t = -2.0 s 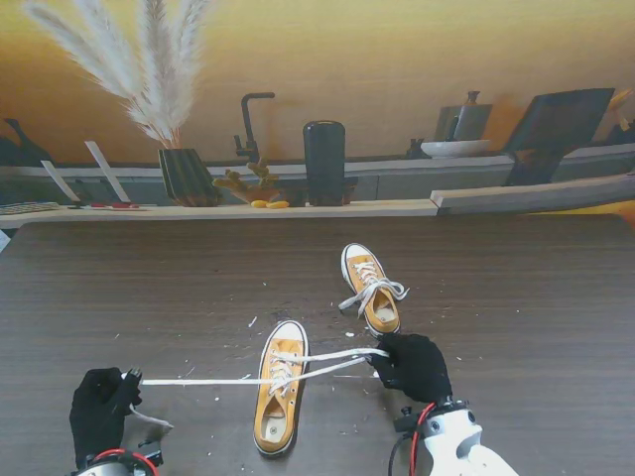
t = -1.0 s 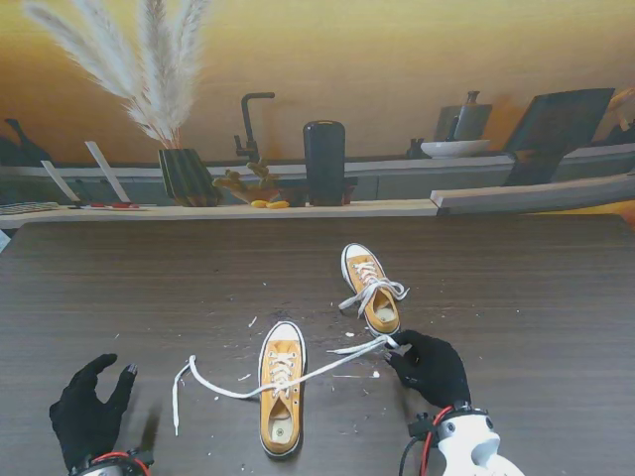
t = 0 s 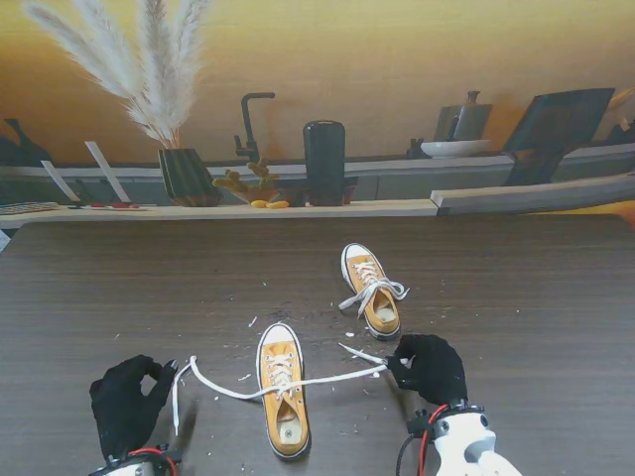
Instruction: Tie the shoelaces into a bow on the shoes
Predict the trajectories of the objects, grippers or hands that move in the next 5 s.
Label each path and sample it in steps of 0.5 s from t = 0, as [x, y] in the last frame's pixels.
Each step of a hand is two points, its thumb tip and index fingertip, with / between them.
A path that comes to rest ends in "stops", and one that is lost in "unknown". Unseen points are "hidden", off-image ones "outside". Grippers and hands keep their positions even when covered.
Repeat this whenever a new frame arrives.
left robot hand: [173, 364]/[163, 373] [189, 360]/[179, 369] [205, 367]/[195, 359] [222, 390]/[212, 377] [230, 396]/[221, 384] [232, 395]/[223, 384] [234, 394]/[224, 379] [228, 412]/[215, 378] [236, 387]/[229, 366] [248, 383]/[244, 370] [255, 391]/[251, 378]
right robot hand: [390, 361]/[397, 354] [387, 364]/[376, 326] [368, 386]/[355, 354] [332, 406]/[319, 373] [313, 411]/[308, 389] [313, 407]/[314, 395] [309, 389]/[312, 377] [311, 390]/[315, 379] [319, 387]/[322, 377] [322, 388]/[324, 378] [323, 391]/[326, 381]

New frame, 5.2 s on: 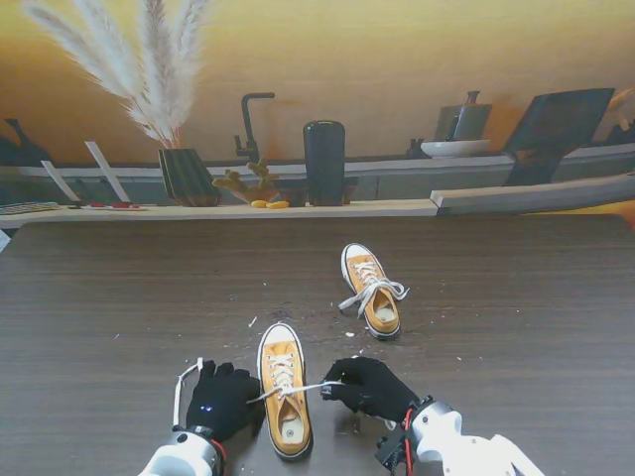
left robot hand: [258, 395]/[254, 382] [257, 390]/[245, 383] [257, 386]/[239, 385] [259, 387]/[242, 386] [260, 389]/[246, 385] [261, 390]/[255, 371] [275, 382]/[274, 351] [299, 377]/[299, 344] [310, 384]/[309, 365] [314, 394]/[315, 384] [315, 398]/[315, 387]
right robot hand: [323, 393]/[326, 382] [324, 387]/[326, 375] [324, 385]/[326, 372] [323, 405]/[328, 388] [326, 417]/[332, 397] [339, 398]/[332, 373] [336, 385]/[313, 358] [329, 380]/[305, 352] [323, 370]/[305, 344] [312, 360]/[304, 338] [295, 358]/[301, 340]

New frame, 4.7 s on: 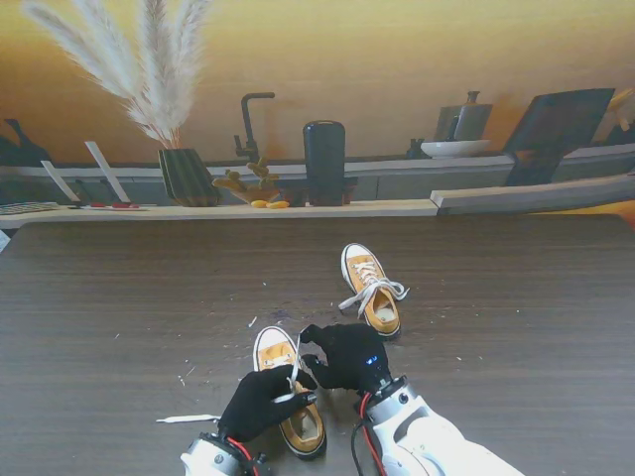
left robot hand: [315, 397]/[315, 387] [315, 400]/[315, 388] [303, 400]/[300, 380] [270, 391]/[257, 362] [231, 372]/[211, 345] [198, 383]/[186, 356] [207, 398]/[205, 375] [239, 406]/[243, 389] [271, 414]/[282, 403] [269, 395]/[277, 383] [266, 378]/[271, 362]
right robot hand: [305, 358]/[303, 337] [287, 358]/[299, 343] [278, 358]/[298, 349] [283, 358]/[303, 353] [289, 357]/[309, 352] [295, 357]/[314, 352] [296, 358]/[315, 352] [296, 359]/[314, 351] [295, 359]/[314, 351] [291, 362]/[307, 351] [289, 365]/[299, 351]

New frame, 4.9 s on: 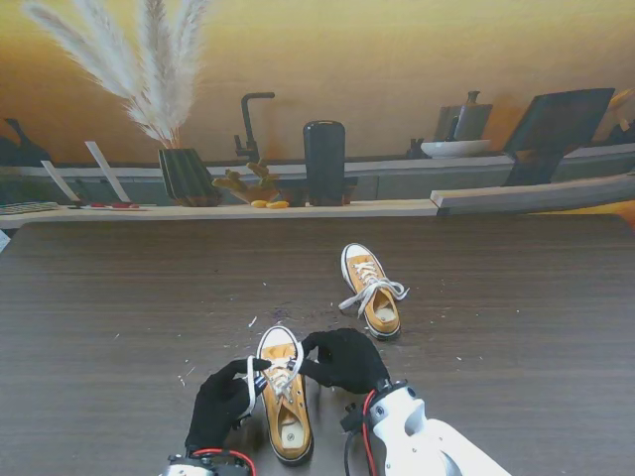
left robot hand: [264, 380]/[270, 364] [277, 373]/[278, 352] [280, 373]/[282, 343] [284, 375]/[286, 339] [282, 383]/[281, 349] [281, 389]/[280, 354] [284, 390]/[283, 352] [287, 393]/[286, 354] [289, 397]/[289, 361] [287, 395]/[280, 368] [279, 392]/[281, 361]
right robot hand: [290, 364]/[301, 352] [286, 369]/[291, 348] [281, 375]/[282, 348] [282, 374]/[286, 345] [280, 378]/[284, 352] [279, 382]/[283, 359] [281, 385]/[286, 364] [286, 388]/[291, 369] [289, 392]/[291, 372] [289, 392]/[289, 374] [287, 395]/[288, 376]

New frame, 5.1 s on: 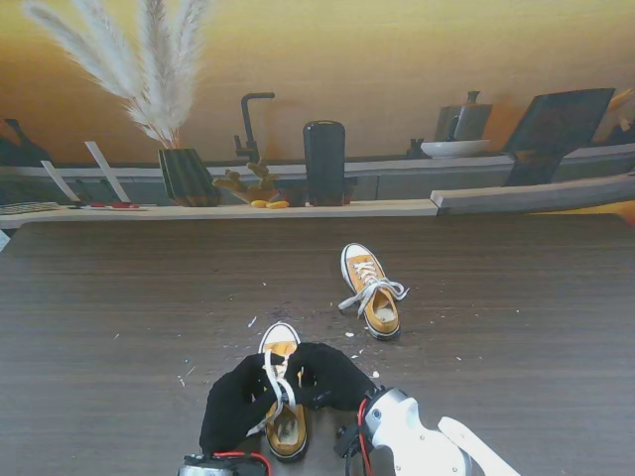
left robot hand: [277, 391]/[282, 359] [279, 391]/[286, 368] [273, 396]/[280, 370] [274, 395]/[282, 369] [280, 396]/[284, 369] [281, 396]/[284, 371] [281, 393]/[284, 371] [283, 388]/[282, 369] stops
right robot hand: [286, 396]/[288, 377] [287, 395]/[290, 375] [289, 393]/[291, 377] [284, 395]/[287, 378] [281, 396]/[286, 377] [281, 396]/[286, 377] [281, 396]/[286, 378] [290, 397]/[290, 376] [299, 398]/[295, 374] stops

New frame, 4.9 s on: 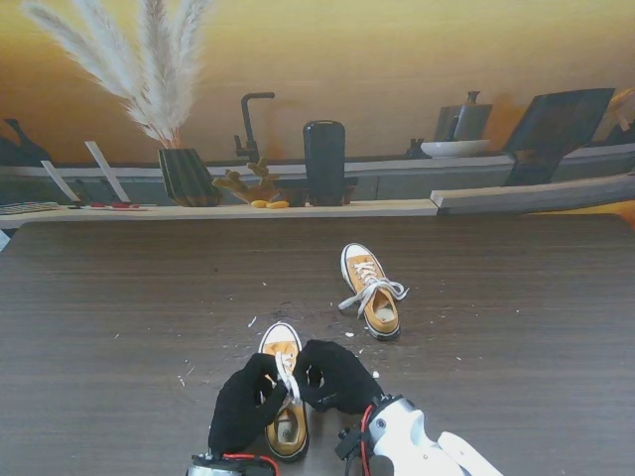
right robot hand: [302, 394]/[297, 375] [294, 393]/[290, 375] [286, 392]/[285, 375] [280, 393]/[284, 376] [281, 389]/[285, 375] [287, 388]/[291, 375] [298, 389]/[299, 377] stops

